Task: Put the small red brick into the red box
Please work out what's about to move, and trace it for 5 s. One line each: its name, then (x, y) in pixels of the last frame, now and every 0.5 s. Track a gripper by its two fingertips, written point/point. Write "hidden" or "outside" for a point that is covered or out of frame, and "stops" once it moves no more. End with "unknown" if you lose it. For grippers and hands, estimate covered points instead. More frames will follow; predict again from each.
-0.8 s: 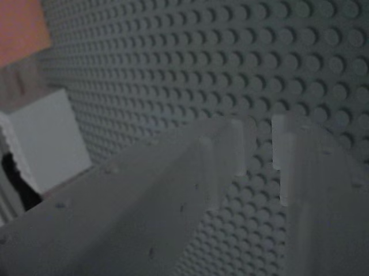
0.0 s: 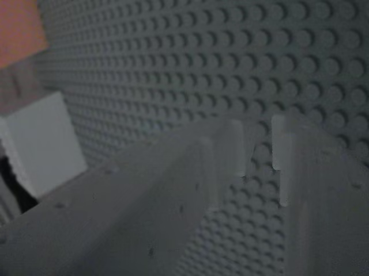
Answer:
small red brick: hidden hidden hidden (241, 86) (218, 89) (210, 99) (222, 119) (234, 139) (239, 148) (239, 149) hidden
gripper: (253, 135)/(274, 132) (223, 132)/(274, 132) (194, 130)/(274, 132) (168, 128)/(274, 132) (157, 128)/(274, 132) (158, 128)/(274, 132) (178, 130)/(274, 132) (198, 132)/(274, 132) (206, 132)/(274, 132) (206, 132)/(274, 132) (222, 133)/(274, 132)

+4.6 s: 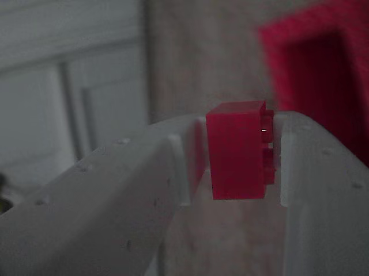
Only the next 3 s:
gripper: (206, 132)/(274, 132) (226, 133)/(274, 132) (245, 134)/(274, 132) (253, 135)/(274, 132) stops

